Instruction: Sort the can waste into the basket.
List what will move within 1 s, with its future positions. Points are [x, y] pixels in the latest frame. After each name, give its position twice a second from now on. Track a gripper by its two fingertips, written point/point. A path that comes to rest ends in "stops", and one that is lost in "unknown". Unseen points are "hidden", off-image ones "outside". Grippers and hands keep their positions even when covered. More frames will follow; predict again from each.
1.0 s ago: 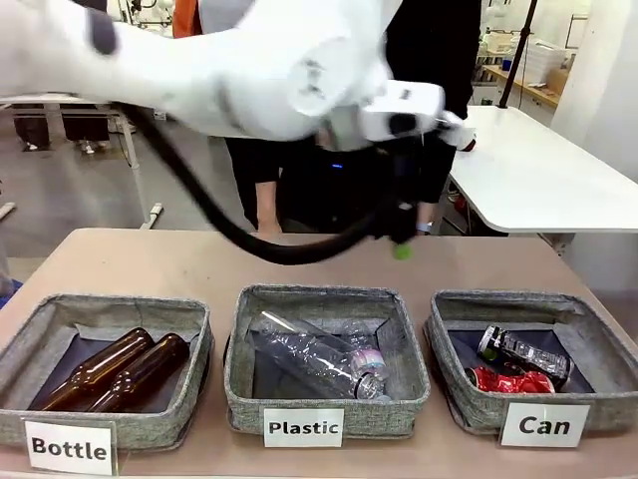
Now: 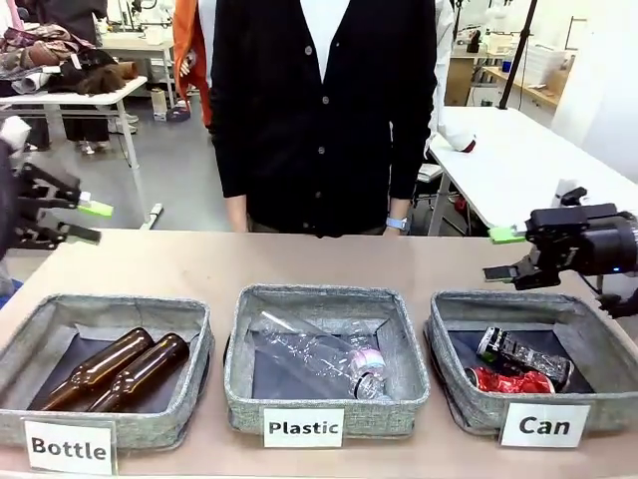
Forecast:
robot's left gripper: [112, 215]/[102, 237] [104, 214]/[91, 245] [95, 207]/[80, 255]

